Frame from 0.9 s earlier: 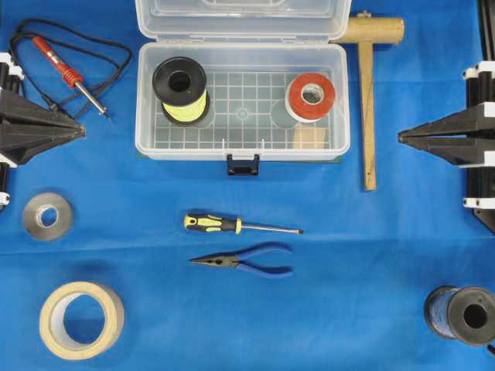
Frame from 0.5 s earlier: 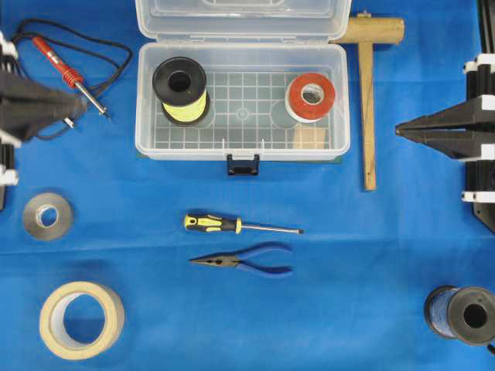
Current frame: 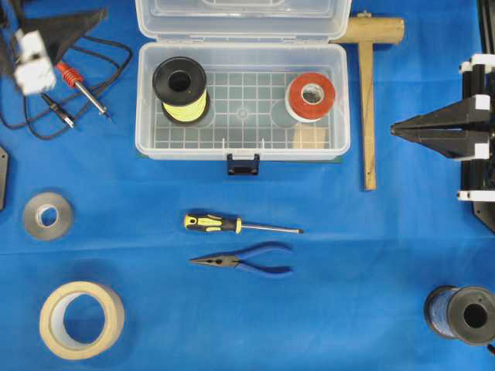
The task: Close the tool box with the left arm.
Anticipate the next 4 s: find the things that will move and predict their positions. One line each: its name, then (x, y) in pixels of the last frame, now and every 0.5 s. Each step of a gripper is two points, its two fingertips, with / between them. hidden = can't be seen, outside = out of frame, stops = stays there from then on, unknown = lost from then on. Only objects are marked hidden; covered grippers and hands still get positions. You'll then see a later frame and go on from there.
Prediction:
clear plastic tool box lid: (243, 15) (243, 15) (243, 15) (243, 15) (243, 17) (250, 28) (246, 78) (244, 88) (244, 88)
robot's left gripper: outside/(105, 12) outside outside outside outside (189, 13)/(197, 76) (175, 121)/(173, 183) (131, 132)/(122, 198) (68, 127)/(57, 193)
robot's right gripper: (422, 112)/(422, 100) (413, 116)/(413, 105) (404, 119)/(404, 108) (401, 115)/(400, 105) (400, 115)/(400, 105) (400, 115)/(400, 105) (398, 116)/(398, 106) stops

